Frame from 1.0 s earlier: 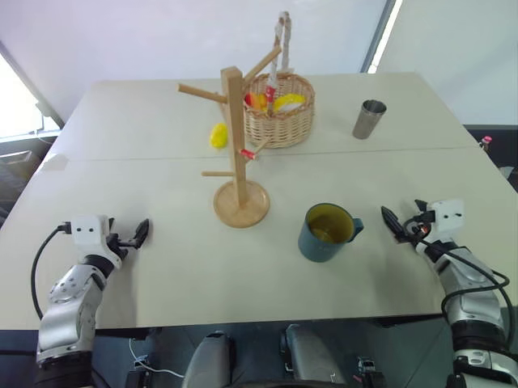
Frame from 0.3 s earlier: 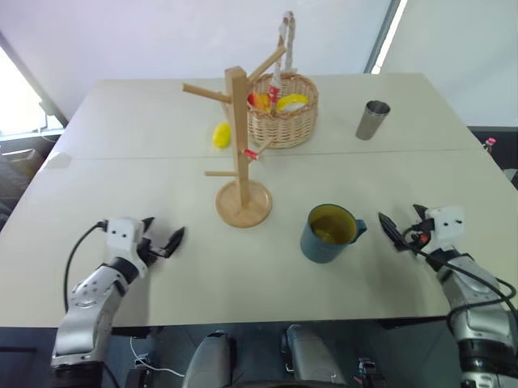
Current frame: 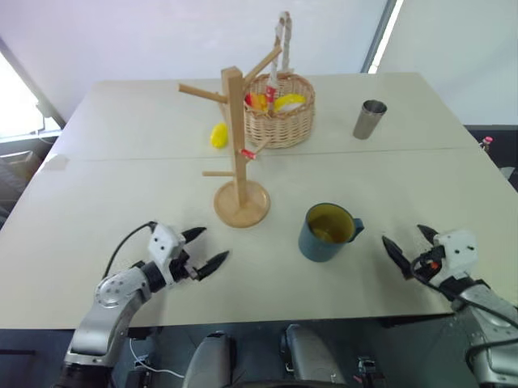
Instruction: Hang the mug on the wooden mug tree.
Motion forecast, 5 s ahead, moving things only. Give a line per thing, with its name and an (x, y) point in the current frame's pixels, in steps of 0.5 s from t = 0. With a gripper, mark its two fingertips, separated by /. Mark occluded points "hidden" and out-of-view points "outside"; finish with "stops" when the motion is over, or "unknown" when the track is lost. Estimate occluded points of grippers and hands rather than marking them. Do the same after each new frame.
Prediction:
blue mug with yellow interior: (328, 233) (324, 232) (318, 232) (316, 232) (315, 231) (315, 231) (314, 231) (315, 233) (286, 213) (263, 192) (252, 188)
left gripper: (206, 228)/(229, 251) (233, 228)/(251, 258) (234, 230)/(252, 262) (233, 232)/(252, 264) (237, 227)/(255, 261) (237, 230)/(254, 263) (236, 231)/(253, 264) (232, 228)/(249, 261) (216, 215)/(235, 248) (193, 196)/(215, 226) (186, 191)/(209, 219)
right gripper: (382, 235)/(417, 225) (357, 236)/(390, 219) (345, 235)/(376, 216) (344, 239)/(375, 221) (340, 234)/(372, 215) (333, 232)/(361, 209) (327, 229)/(344, 209) (324, 210)/(328, 204) (293, 174)/(294, 169) (270, 152)/(272, 147) (259, 150)/(261, 145)

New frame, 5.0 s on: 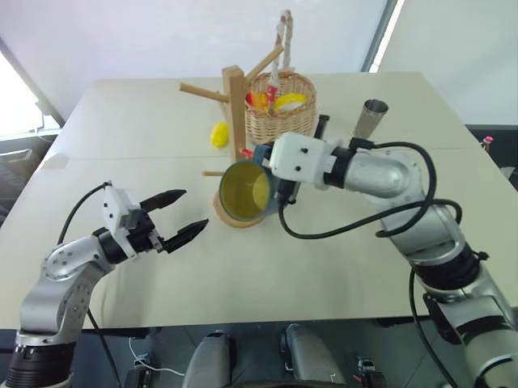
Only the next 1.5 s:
left gripper: (186, 191)/(209, 219) (186, 187)/(209, 215) (183, 188)/(206, 213) (169, 192)/(195, 209)
right gripper: (259, 150)/(261, 145) (250, 152)/(253, 147) (255, 161)/(267, 130) (308, 167)/(325, 141)

